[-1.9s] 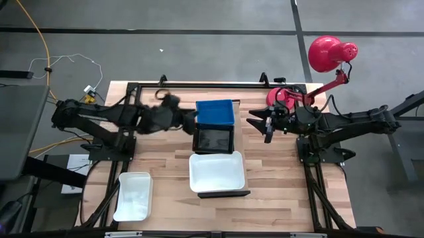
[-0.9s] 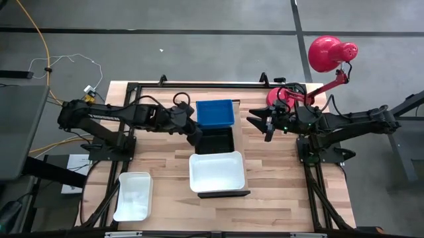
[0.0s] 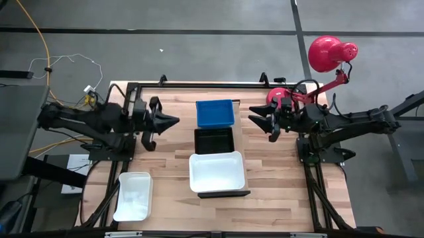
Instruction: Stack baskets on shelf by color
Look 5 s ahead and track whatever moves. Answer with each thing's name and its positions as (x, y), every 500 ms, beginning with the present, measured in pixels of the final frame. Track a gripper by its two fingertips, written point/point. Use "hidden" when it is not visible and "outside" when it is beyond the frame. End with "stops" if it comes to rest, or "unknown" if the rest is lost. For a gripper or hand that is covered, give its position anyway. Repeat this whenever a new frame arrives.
robot's left gripper: (179, 118)/(179, 118) (172, 119)/(172, 119) (175, 120)/(174, 124) (164, 149)/(162, 159) (146, 164)/(145, 175) (142, 172)/(139, 182) (143, 170)/(142, 179) (144, 169)/(142, 178) (143, 171)/(142, 180) (144, 174)/(143, 180) (142, 170)/(142, 170)

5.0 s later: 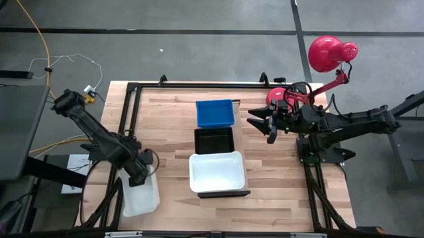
white basket: (139, 190) (150, 153) (175, 145) (206, 144) (210, 161) (211, 166) (213, 167) (217, 168) stops
robot's left gripper: (143, 168)/(143, 168) (145, 132)/(145, 132) (169, 127)/(169, 127) (201, 140)/(201, 140) (193, 157)/(193, 157) (193, 161)/(193, 161) (194, 159)/(194, 159) (195, 161)/(198, 161) (193, 163)/(200, 163) (184, 148)/(191, 149) (165, 102)/(166, 102)
robot's right gripper: (247, 119)/(248, 112) (247, 119)/(248, 112) (247, 120)/(248, 113) (246, 124)/(248, 116) (246, 126)/(248, 118) (246, 126)/(248, 119) (246, 126)/(248, 119) (247, 128)/(249, 120) (247, 128)/(249, 120) (247, 127)/(249, 120) (249, 124)/(250, 117)

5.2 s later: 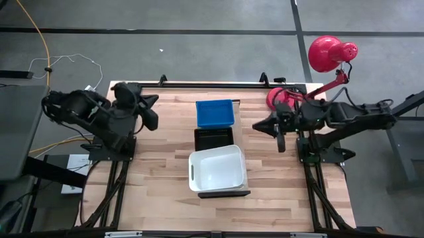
robot's left gripper: (158, 96)/(158, 96) (174, 145)/(174, 145) (189, 168)/(189, 168) (195, 166)/(195, 166) (196, 163)/(196, 163) (181, 146)/(181, 146) (173, 125)/(173, 125) (176, 120)/(176, 120) (171, 127)/(171, 127) (163, 129)/(163, 129) (166, 130)/(166, 130)
robot's right gripper: (252, 127)/(252, 126) (253, 163)/(253, 163) (245, 170)/(245, 170) (243, 170)/(243, 170) (251, 160)/(251, 160) (251, 157)/(251, 157) (251, 149)/(251, 149) (246, 143)/(246, 143) (245, 140)/(245, 140) stops

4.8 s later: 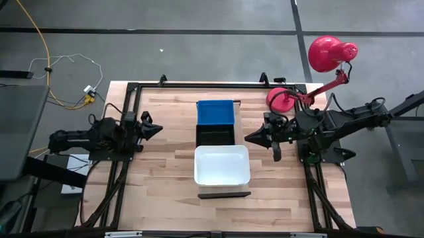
robot's left gripper: (163, 128)/(163, 128) (167, 134)/(167, 134) (170, 138)/(170, 138) (170, 138)/(170, 138) (168, 136)/(168, 137) stops
robot's right gripper: (245, 139)/(245, 139) (245, 139)/(245, 139) (246, 143)/(246, 143) (259, 141)/(259, 141) (266, 137)/(266, 137) (263, 132)/(263, 132) (261, 131)/(261, 131) (266, 134)/(266, 134) stops

